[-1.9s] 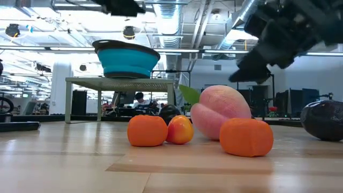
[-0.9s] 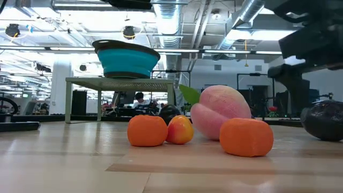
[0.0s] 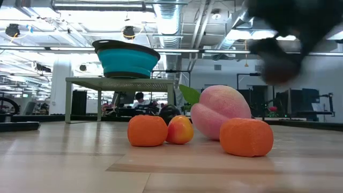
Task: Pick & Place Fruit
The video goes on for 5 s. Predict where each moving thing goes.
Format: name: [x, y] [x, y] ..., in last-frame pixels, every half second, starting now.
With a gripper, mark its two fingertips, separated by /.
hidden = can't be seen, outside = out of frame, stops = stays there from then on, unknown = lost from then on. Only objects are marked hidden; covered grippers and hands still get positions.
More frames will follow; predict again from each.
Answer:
dark avocado: [281, 68] [205, 53] [128, 38] hidden hidden hidden hidden hidden hidden hidden hidden
orange tangerine: [147, 131] [147, 131] [147, 131] [147, 131] [147, 131] [147, 131] [147, 131] [147, 131] [147, 131] [147, 131] [149, 112]
robot's left gripper: outside outside [95, 12]/outside [95, 12]/outside [95, 11]/outside [103, 8]/outside [119, 10]/outside [116, 47]/[94, 28] [139, 89]/[114, 78] [152, 130]/[138, 131] [154, 127]/[147, 126]
robot's right gripper: [291, 70]/[266, 80] outside/[155, 4] [119, 35]/[124, 44] [117, 39]/[123, 51] [133, 6]/[139, 19] [178, 3]/[179, 15] [207, 16]/[203, 34] [230, 71]/[227, 83] [216, 53]/[216, 71] [214, 50]/[214, 68] [213, 51]/[214, 68]

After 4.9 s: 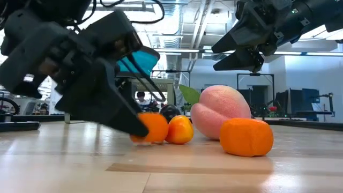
orange tangerine: [149, 128] [147, 10] [113, 25] hidden hidden hidden hidden hidden hidden hidden hidden
pink peach with leaf: [221, 113] [221, 113] [221, 113] [221, 113] [221, 113] [221, 113] [221, 113] [221, 113] [221, 113] [210, 112] [184, 112]
orange tangerine: [247, 137] [247, 137] [247, 137] [247, 137] [247, 137] [247, 137] [247, 137] [247, 137] [247, 137] [249, 138] [256, 140]
red-yellow pear: [178, 130] [178, 130] [178, 130] [178, 130] [178, 130] [178, 130] [178, 130] [178, 130] [178, 130] [167, 129] [140, 128]
robot's left gripper: [152, 132]/[145, 134] [153, 24]/[150, 9] [115, 28]/[119, 25] [109, 51]/[115, 51] [109, 53]/[115, 52] [105, 47]/[116, 44] [107, 29]/[114, 21] [128, 18]/[122, 4] [129, 61]/[123, 50] [132, 60]/[128, 49] [133, 58]/[129, 48]
robot's right gripper: [213, 51]/[214, 68] [213, 52]/[214, 68] [212, 52]/[214, 69] [211, 51]/[213, 68] [211, 51]/[213, 68] [210, 50]/[212, 67] [210, 50]/[212, 67] [227, 42]/[217, 64] [189, 51]/[189, 77] [227, 70]/[220, 99] [214, 106]/[209, 132]

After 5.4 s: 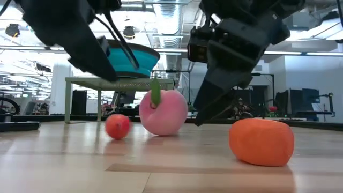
pink peach with leaf: [163, 112] [172, 112] [177, 112] [175, 87] [163, 19] [144, 32] hidden hidden hidden hidden hidden
red-yellow pear: [118, 127] [120, 131] [102, 132] [79, 129] [111, 127] [138, 128] [131, 132] [141, 132] [138, 129] [143, 129] [144, 131]
robot's left gripper: [116, 80]/[108, 66] [145, 111]/[147, 109] [157, 106]/[161, 104] [157, 88]/[160, 83] outside outside outside outside outside outside outside
robot's right gripper: [197, 107]/[197, 125] [199, 124]/[183, 111] [181, 126]/[172, 111] [179, 112]/[172, 103] [158, 6]/[163, 19] [134, 30]/[143, 38] [131, 54]/[141, 62] [131, 53]/[141, 61] [137, 50]/[146, 58] [148, 47]/[155, 54] [194, 7]/[190, 19]

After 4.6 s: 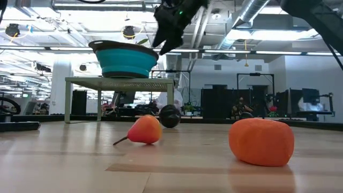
orange tangerine: [262, 142] [262, 142] [262, 142] [262, 142] [262, 142] [262, 119] [193, 22] hidden hidden hidden hidden
robot's left gripper: outside outside [101, 59]/[80, 46] [138, 58]/[130, 41] [145, 51]/[144, 33] [143, 46]/[141, 25] outside [102, 20]/[102, 3] [102, 19]/[102, 1] stops
robot's right gripper: [152, 47]/[159, 54] outside/[197, 10] outside/[251, 9] outside/[243, 121] [326, 158]/[230, 147] [288, 146]/[241, 144] outside/[174, 5] [137, 21]/[140, 27] [122, 48]/[127, 53] stops

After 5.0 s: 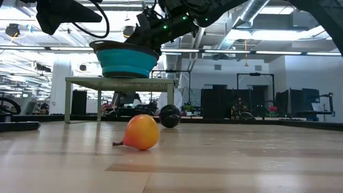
red-yellow pear: [141, 132] [144, 131] [144, 131] [143, 132] [144, 131] [145, 131] [150, 111] [148, 70] [127, 43] [106, 16] [100, 30]
robot's left gripper: [102, 18]/[103, 0] [102, 18]/[102, 0] [102, 14]/outside outside [150, 51]/[117, 13] [131, 132]/[126, 133] [126, 150]/[125, 152] [152, 18]/[152, 17] outside [102, 1]/[102, 1] [100, 28]/[100, 28]
robot's right gripper: [123, 46]/[128, 53] [124, 33]/[129, 40] [159, 8]/[158, 13] [245, 41]/[240, 46] [233, 98]/[231, 101] [231, 123]/[228, 127] [228, 119]/[226, 123] [221, 118]/[220, 121] [212, 117]/[212, 120] [210, 116]/[210, 119] [206, 113]/[206, 116]

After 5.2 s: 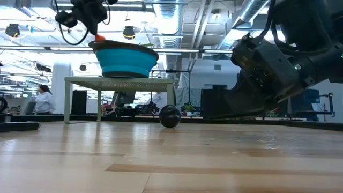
dark round plum: [170, 116] [170, 116] [170, 116] [170, 116] [170, 116] [170, 116] [170, 116] [169, 116] [166, 115] [163, 110] [160, 15]
robot's left gripper: [94, 34]/[94, 34] [93, 37]/[93, 37] [94, 43]/[97, 42] [90, 37]/[97, 33] [78, 16]/[83, 10] [80, 22]/[81, 15] outside [97, 4]/[96, 1] [98, 13]/[97, 10] outside [82, 11]/[82, 10]
robot's right gripper: [207, 115]/[207, 117] [208, 115]/[208, 117] [208, 115]/[208, 117] [208, 115]/[208, 118] [206, 117]/[206, 119] [190, 115]/[196, 117] [178, 115]/[192, 117] [165, 123]/[180, 119] [161, 119]/[174, 117] [161, 114]/[170, 112] [163, 16]/[165, 25]

